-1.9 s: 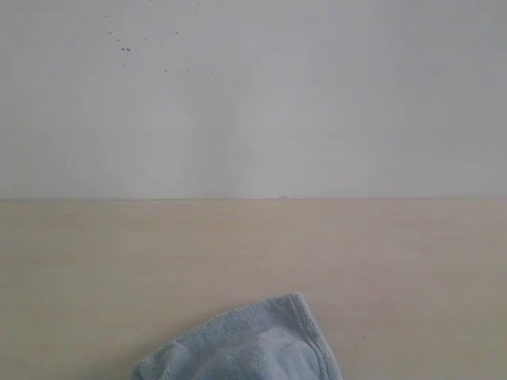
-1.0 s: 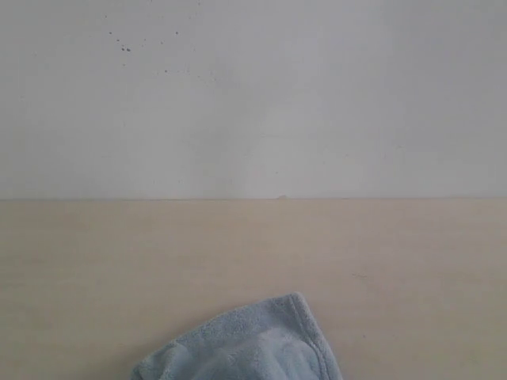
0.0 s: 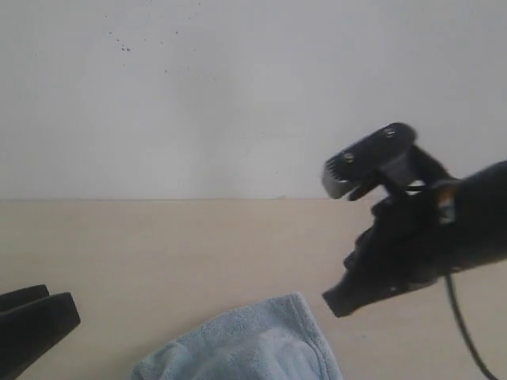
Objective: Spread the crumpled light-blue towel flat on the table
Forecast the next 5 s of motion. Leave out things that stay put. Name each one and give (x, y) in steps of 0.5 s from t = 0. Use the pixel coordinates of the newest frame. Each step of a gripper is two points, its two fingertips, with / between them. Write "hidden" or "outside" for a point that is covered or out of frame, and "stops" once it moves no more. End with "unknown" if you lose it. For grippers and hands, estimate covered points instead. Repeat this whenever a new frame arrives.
light-blue towel: (250, 348) (250, 348) (250, 348) (248, 356) (247, 364) (239, 368) (221, 368) (206, 367) (224, 373) (238, 377) hidden
robot's left gripper: (51, 298)/(76, 308) (44, 291)/(73, 306) (42, 289)/(72, 304) (47, 291)/(65, 300) (43, 293)/(64, 303) (37, 307)/(71, 329) (49, 333)/(82, 366) outside (58, 341)/outside outside outside
robot's right gripper: (354, 266)/(354, 266) (300, 317)/(328, 307) (290, 326)/(312, 316) (236, 343)/(242, 338) outside outside outside outside outside/(169, 376) outside outside

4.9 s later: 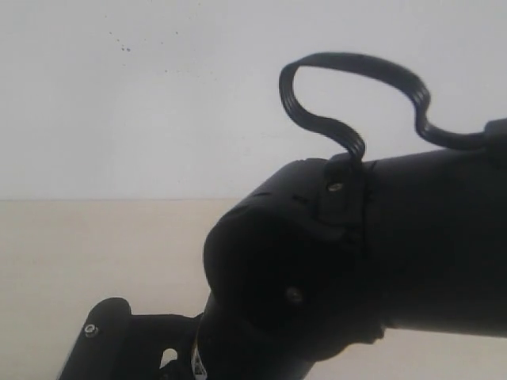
light-blue towel: hidden (226, 378) (222, 369) (222, 369) (222, 369) (222, 369) (222, 369) (222, 369) (219, 368) (208, 366) (199, 364)
robot's left gripper: outside (81, 281)/(111, 295) (114, 32)/(104, 103) outside outside outside outside outside outside (59, 202)/(63, 202) outside
robot's right gripper: outside outside (235, 349)/(243, 335) (255, 259)/(266, 248) (259, 275)/(270, 263) (260, 275)/(270, 264) (259, 273)/(270, 261) (257, 264)/(267, 253) (256, 262)/(266, 251) (299, 339)/(307, 323) outside/(310, 358)

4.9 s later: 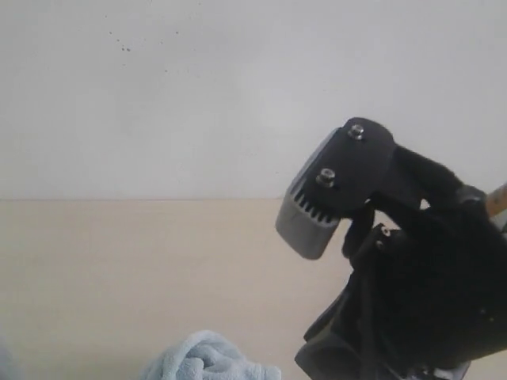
light-blue towel: (198, 363) (201, 365) (204, 366) (206, 367) (204, 367) (236, 365) (289, 361) (302, 370) (209, 378) (186, 378) (186, 378)
robot's right gripper: (305, 363)/(313, 345) outside outside outside outside outside (395, 344)/(395, 342) outside (407, 372)/(407, 370) outside outside

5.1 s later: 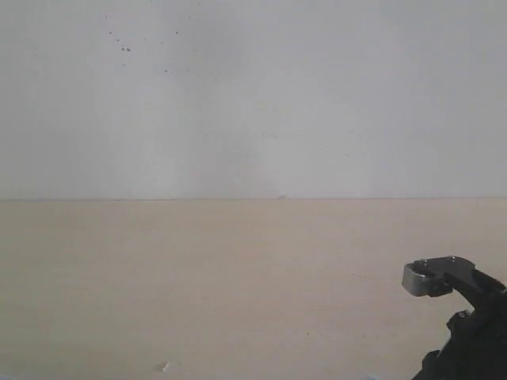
light-blue towel: (186, 378) (186, 378) (186, 378) (245, 371) (318, 360) (333, 354) (333, 350) (304, 337) (264, 320) (268, 315) (268, 315)
robot's left gripper: outside outside outside outside outside outside outside outside outside/(16, 237) outside outside
robot's right gripper: outside outside outside outside outside outside outside (459, 243)/(460, 241) (397, 184)/(400, 182) (411, 209)/(422, 203) (464, 331)/(464, 330)

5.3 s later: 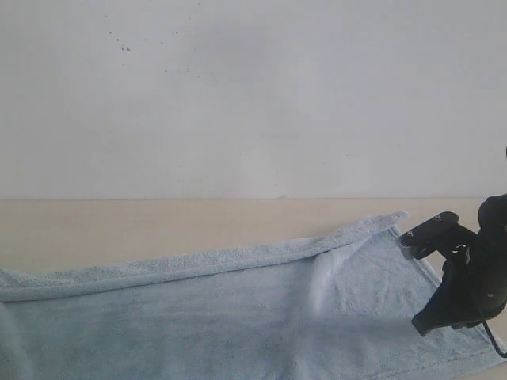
light-blue towel: (268, 315) (264, 317) (253, 321) (250, 324) (250, 324) (250, 324) (250, 325) (257, 327) (263, 329) stops
robot's right gripper: (452, 321)/(452, 321) (457, 348)/(457, 347) outside (505, 369)/(505, 369) (479, 342)/(479, 342) (475, 341)/(476, 341) (475, 341)/(476, 341) (468, 343)/(468, 343) (452, 276)/(453, 276) (402, 281)/(402, 281) (338, 348)/(338, 348)

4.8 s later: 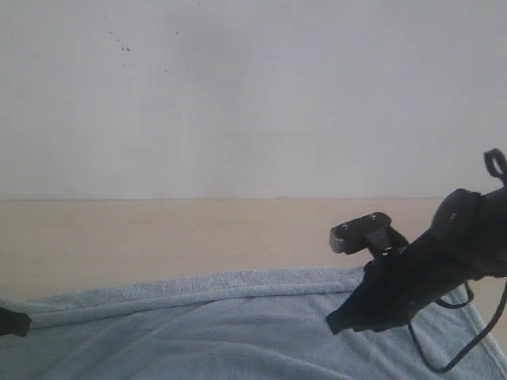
robot's left gripper: outside outside/(1, 336) (11, 338)/(14, 338) (3, 359)/(7, 359) outside outside outside outside outside stops
robot's right gripper: (352, 325)/(353, 325) (337, 346)/(337, 346) (337, 346)/(337, 346) (336, 348)/(337, 348) (431, 258)/(453, 255) (436, 275)/(437, 275) (423, 249)/(423, 249) (436, 251)/(436, 251) (455, 282)/(456, 282) (431, 274)/(432, 274) (372, 219)/(373, 219)

